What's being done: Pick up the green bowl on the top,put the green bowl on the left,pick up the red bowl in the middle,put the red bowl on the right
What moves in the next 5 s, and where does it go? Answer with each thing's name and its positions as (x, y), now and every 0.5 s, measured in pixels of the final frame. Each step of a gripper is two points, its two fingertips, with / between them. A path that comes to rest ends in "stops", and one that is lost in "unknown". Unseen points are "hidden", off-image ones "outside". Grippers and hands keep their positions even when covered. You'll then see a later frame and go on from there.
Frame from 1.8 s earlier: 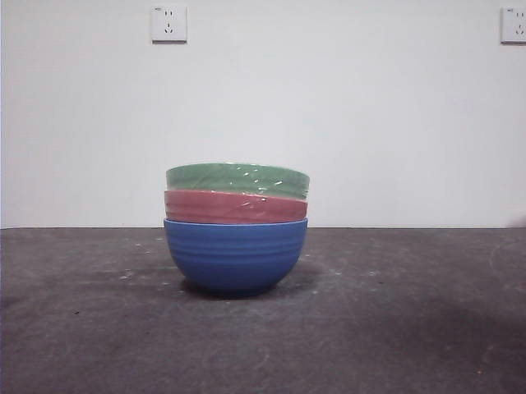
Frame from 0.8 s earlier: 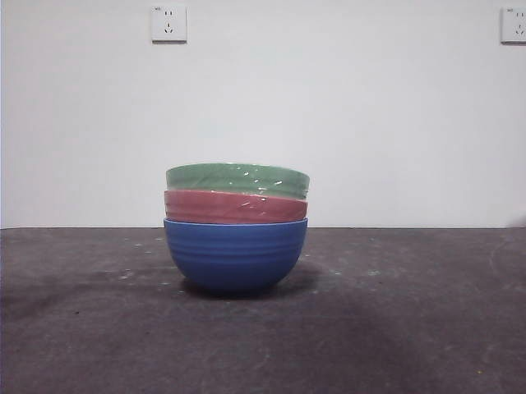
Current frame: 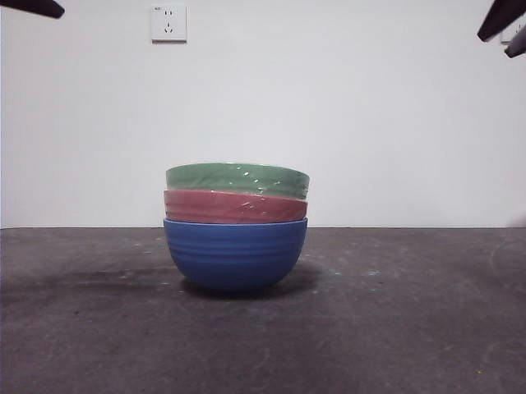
green bowl: (237, 203) (237, 203) (237, 203) (231, 203) (222, 115) (89, 113) (63, 243) (68, 265) stops
left gripper: (62, 15)/(84, 0) (170, 82)/(199, 39) (245, 165)/(269, 154) (247, 182)/(253, 183) (244, 84)/(250, 85) (120, 89)/(126, 92) (99, 221)/(106, 223) (81, 224)/(109, 229) (25, 86)/(43, 90) outside outside
right gripper: (481, 39)/(508, 55) (474, 34)/(514, 58) (474, 36)/(513, 60) (472, 43)/(511, 67) (472, 43)/(511, 67) (474, 46)/(513, 69) (474, 46)/(514, 70) (451, 24)/(487, 52) (347, 5)/(374, 36) (219, 93)/(251, 111) (186, 171)/(209, 176)

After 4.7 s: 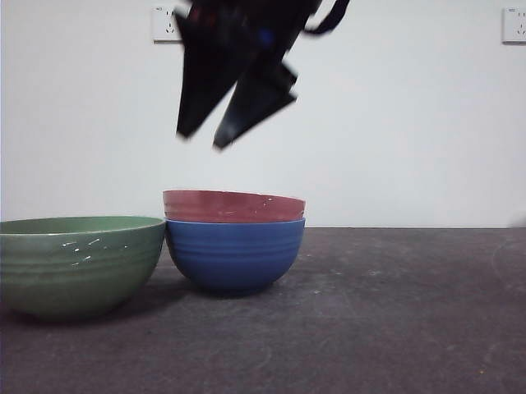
red bowl: (233, 229) (235, 229) (237, 215) (306, 156) (445, 176) (402, 254) (395, 266) stops
left gripper: outside outside outside outside outside (0, 39)/(0, 35) (0, 36)/(13, 31) outside outside outside outside
right gripper: (182, 135)/(218, 147) (188, 186)/(206, 189) (192, 204)/(199, 201) (255, 145)/(263, 143) (384, 171)/(390, 167) (333, 233)/(341, 230) (305, 165)/(344, 170) (382, 0)/(420, 4) outside outside outside

